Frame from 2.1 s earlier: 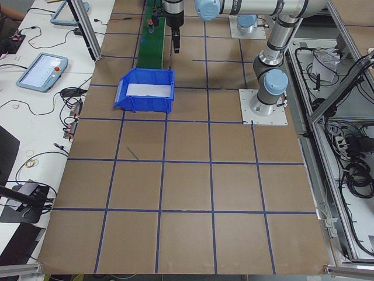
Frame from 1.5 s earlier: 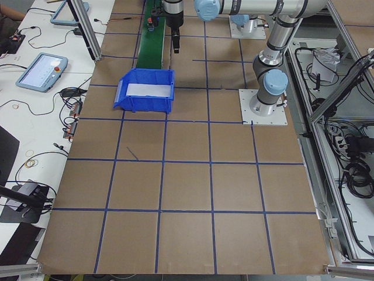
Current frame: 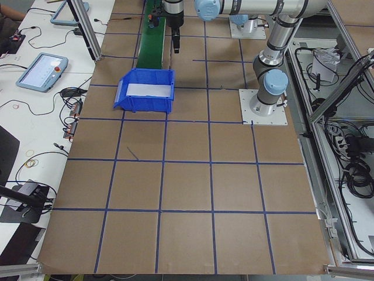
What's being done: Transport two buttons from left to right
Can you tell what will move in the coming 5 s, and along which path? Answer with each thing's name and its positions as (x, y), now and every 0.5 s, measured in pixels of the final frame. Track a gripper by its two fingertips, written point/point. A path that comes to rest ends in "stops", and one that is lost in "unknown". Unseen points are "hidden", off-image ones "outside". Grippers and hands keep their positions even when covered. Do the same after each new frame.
red push button: (151, 21) (151, 20) (151, 19) (151, 18) (151, 17) (151, 16) (151, 15) (151, 14) (152, 13) stops
robot's right gripper: outside outside outside outside (158, 6)/(145, 6) stops

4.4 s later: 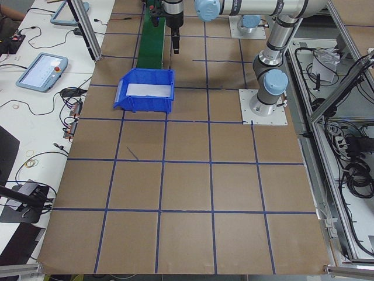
red push button: (152, 12) (152, 11) (152, 10) (152, 7) (153, 4) hidden hidden hidden hidden hidden hidden
robot's right gripper: (158, 8)/(146, 8) (158, 9)/(146, 8) (158, 9)/(146, 8) (156, 9)/(148, 9) (154, 7)/(149, 7) outside outside outside outside outside outside

